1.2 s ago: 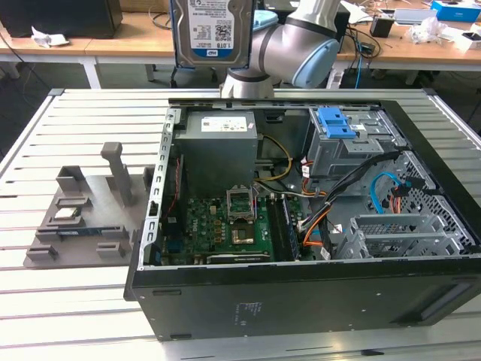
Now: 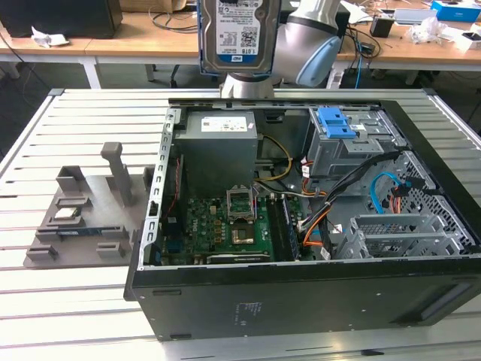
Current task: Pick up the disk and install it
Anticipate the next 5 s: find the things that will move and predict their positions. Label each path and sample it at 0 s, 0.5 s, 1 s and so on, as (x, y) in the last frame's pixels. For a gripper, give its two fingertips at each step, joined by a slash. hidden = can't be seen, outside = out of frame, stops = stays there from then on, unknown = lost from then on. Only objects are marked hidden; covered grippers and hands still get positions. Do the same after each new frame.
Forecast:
hard disk in blue caddy: (240, 21) (243, 26) (247, 31) (250, 36) (253, 41) (255, 45) (256, 49) (257, 53) (258, 56) (259, 60) (260, 64)
gripper: outside/(235, 2) (244, 3)/(246, 11) (245, 9)/(247, 17) (246, 15)/(249, 23) (247, 19)/(250, 28) (248, 23)/(251, 32) (249, 26)/(252, 36) (250, 30)/(253, 40) (251, 34)/(253, 44) (252, 38)/(255, 49) (253, 43)/(256, 54)

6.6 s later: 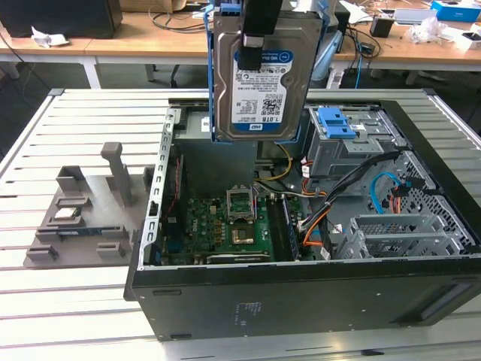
hard disk in blue caddy: (263, 77) (264, 81) (266, 87) (267, 93) (269, 99) (271, 107) (274, 114) (277, 122) (291, 124) (310, 124) (326, 124)
gripper: (256, 57)/(259, 69) (256, 60)/(260, 73) (258, 65)/(261, 79) (259, 72)/(263, 86) (260, 78)/(264, 93) (262, 87)/(267, 103) (264, 95)/(269, 112) (267, 101)/(272, 119) (281, 102)/(287, 119) (300, 101)/(307, 119) (315, 101)/(323, 119)

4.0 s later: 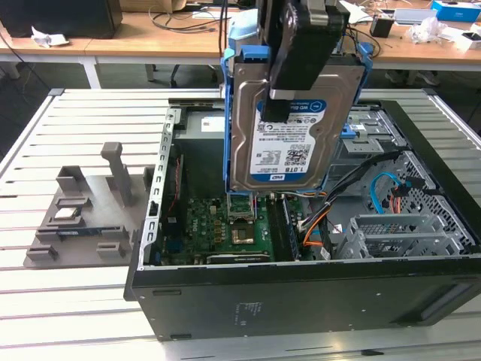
hard disk in blue caddy: (291, 124) (310, 124) (326, 124) (342, 124) (356, 124) (368, 124) (382, 125) (397, 125) (412, 126) (427, 126) (441, 127)
gripper: (281, 102)/(287, 119) (300, 101)/(307, 119) (315, 101)/(323, 119) (332, 101)/(341, 119) (345, 102)/(355, 119) (355, 102)/(366, 119) (369, 102)/(380, 119) (387, 102)/(399, 119) (403, 103)/(416, 120) (419, 104)/(433, 120) (434, 105)/(449, 121)

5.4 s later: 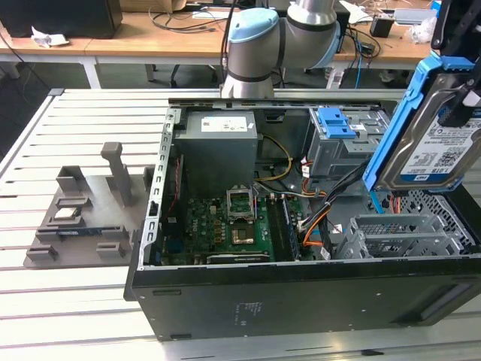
hard disk in blue caddy: (451, 129) (454, 140) (454, 147) (453, 152) (451, 157) (450, 162) (448, 167) (446, 171) (442, 174) (439, 176) (434, 176)
gripper: (441, 106)/(456, 123) (443, 117)/(458, 134) (445, 124)/(460, 141) (444, 129)/(458, 147) (442, 141)/(455, 159) (440, 147)/(453, 166) (440, 148)/(453, 166) (439, 149)/(452, 167) (437, 150)/(449, 168) (432, 154)/(445, 172) (428, 154)/(440, 172)

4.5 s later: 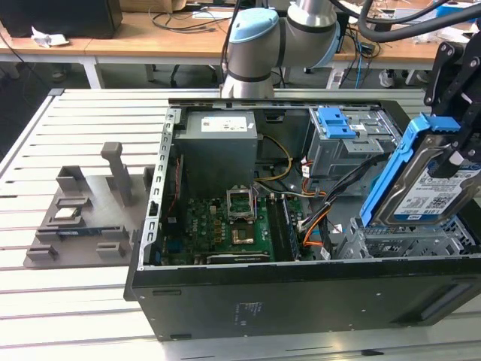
hard disk in blue caddy: (439, 176) (434, 176) (431, 179) (429, 182) (427, 184) (424, 189) (422, 193) (419, 197) (417, 199) (412, 207) (404, 219)
gripper: (432, 154)/(445, 172) (428, 154)/(440, 172) (425, 158)/(436, 176) (423, 161)/(434, 179) (420, 164)/(432, 182) (418, 169)/(428, 186) (414, 174)/(424, 192) (411, 178)/(421, 195) (409, 181)/(419, 199) stops

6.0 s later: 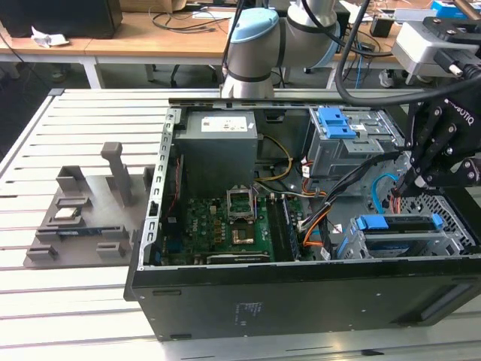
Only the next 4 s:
gripper: (412, 188)/(415, 193) (413, 191)/(413, 191) (413, 191)/(413, 191) (420, 183)/(421, 184) (421, 178)/(421, 178) (420, 180)/(420, 180) (420, 182)/(420, 183) (417, 177)/(417, 177) (419, 177)/(419, 177)

